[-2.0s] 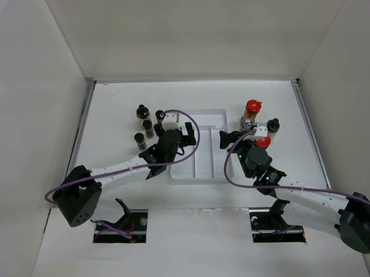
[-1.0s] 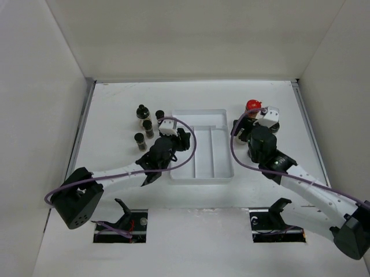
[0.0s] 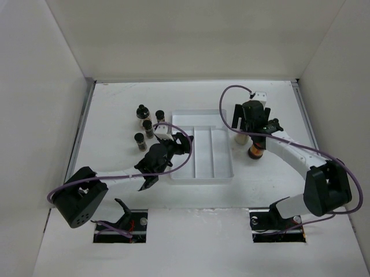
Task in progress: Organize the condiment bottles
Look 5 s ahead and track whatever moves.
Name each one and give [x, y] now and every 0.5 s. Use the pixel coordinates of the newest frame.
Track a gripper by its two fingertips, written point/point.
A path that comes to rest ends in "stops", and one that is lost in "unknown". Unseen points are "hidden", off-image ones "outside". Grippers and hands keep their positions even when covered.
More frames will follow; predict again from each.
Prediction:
silver-lidded shaker jar: [244, 132] [244, 132] [227, 112] [210, 119] [203, 126] stops
red-lidded sauce jar: [258, 147] [258, 147] [258, 147] [258, 147] [258, 147] [258, 147] [258, 147] [258, 147] [251, 146] [226, 141] [207, 142]
robot's left gripper: [178, 134]/[192, 136] [177, 133]/[191, 134] [174, 134]/[187, 134] [173, 133]/[186, 133] [173, 133]/[186, 134] [174, 134]/[187, 135] [174, 135]/[187, 135] [174, 135]/[187, 135] [174, 135]/[187, 135] [171, 133]/[184, 133] [171, 133]/[184, 133]
robot's right gripper: [237, 121]/[256, 123] [239, 124]/[253, 125] [227, 100]/[242, 101] [200, 113]/[214, 111] [196, 119]/[210, 117] [219, 117]/[225, 117] [253, 130]/[272, 138] [253, 136]/[271, 143] [253, 135]/[268, 140] [213, 134]/[229, 134] [199, 135]/[214, 134]

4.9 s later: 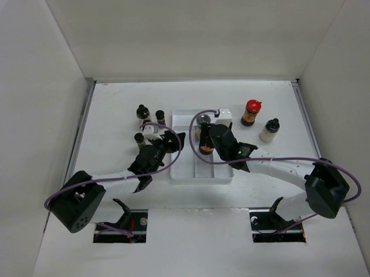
red-lidded sauce jar: [251, 113] [251, 113] hidden [251, 113] [251, 113] [251, 113] [242, 116] [225, 141] [209, 156] [205, 159] [205, 159]
robot's right gripper: [201, 134]/[216, 133] [196, 134]/[211, 133] [207, 121]/[223, 120] [242, 103]/[260, 109] [244, 104]/[262, 108] [246, 105]/[260, 109] [241, 107]/[256, 111] [218, 136]/[234, 134] [199, 152]/[214, 148] [196, 154]/[213, 150] [234, 127]/[246, 129]

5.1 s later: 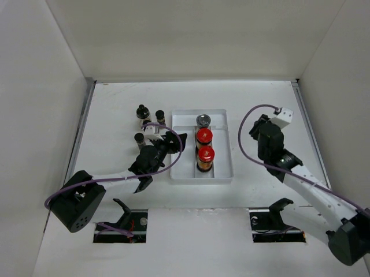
black-topped white bottle: hidden [269, 130] [267, 130] [237, 121] [224, 129] [221, 131] stops
robot's left gripper: [173, 134]/[186, 134] [174, 134]/[187, 134] [174, 135]/[187, 135] [174, 134]/[187, 134] [173, 134]/[186, 134] [173, 134]/[186, 134] [157, 118]/[171, 115] [133, 114]/[149, 106] [135, 111]/[150, 106] [137, 113]/[149, 109] [135, 94]/[147, 90]
robot's right gripper: [256, 121]/[264, 124] [266, 118]/[284, 126] [267, 121]/[279, 127] [236, 112]/[249, 115] [218, 123]/[231, 124] [214, 120]/[231, 121] [234, 124]/[236, 125] [223, 134]/[234, 136] [220, 133]/[233, 136] stops

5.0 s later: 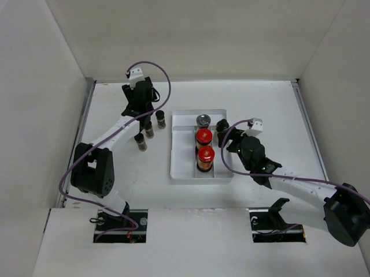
robot's left gripper: [135, 94]/[147, 90] [174, 95]/[187, 94] [176, 103]/[188, 102] [179, 107]/[191, 106] [175, 114]/[187, 113] [169, 112]/[188, 111] [153, 105]/[166, 102] [154, 112]/[163, 110] [154, 113]/[164, 110] [156, 113]/[164, 111] [156, 109]/[165, 107]

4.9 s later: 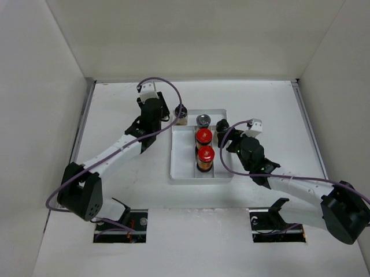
robot's left gripper: [154, 105]/[163, 103] [175, 125]/[184, 124] [179, 125]/[188, 125] [175, 125]/[190, 124] [147, 117]/[162, 113] [140, 123]/[153, 120] [144, 122]/[152, 119] [156, 121]/[166, 120] [174, 135]/[183, 136] [178, 138]/[187, 139] [175, 137]/[192, 139]

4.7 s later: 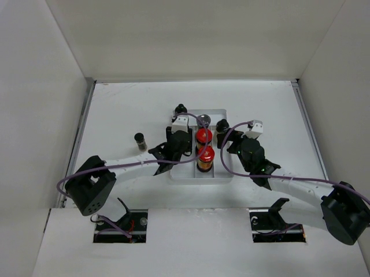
small black-capped spice bottle: [140, 142] hidden hidden hidden hidden hidden hidden hidden [185, 158] stops
robot's left gripper: [178, 138]/[189, 139] [170, 131]/[187, 132] [129, 137]/[146, 130] [134, 137]/[143, 134] [154, 135]/[163, 134] [170, 143]/[180, 144] [178, 147]/[187, 148] [178, 150]/[191, 153] [171, 147]/[193, 150] [145, 134]/[168, 131] [127, 147]/[142, 134]
robot's right gripper: [218, 134]/[235, 137] [218, 134]/[235, 137] [221, 135]/[232, 136] [221, 133]/[235, 135] [246, 127]/[260, 136] [255, 128]/[267, 140] stops

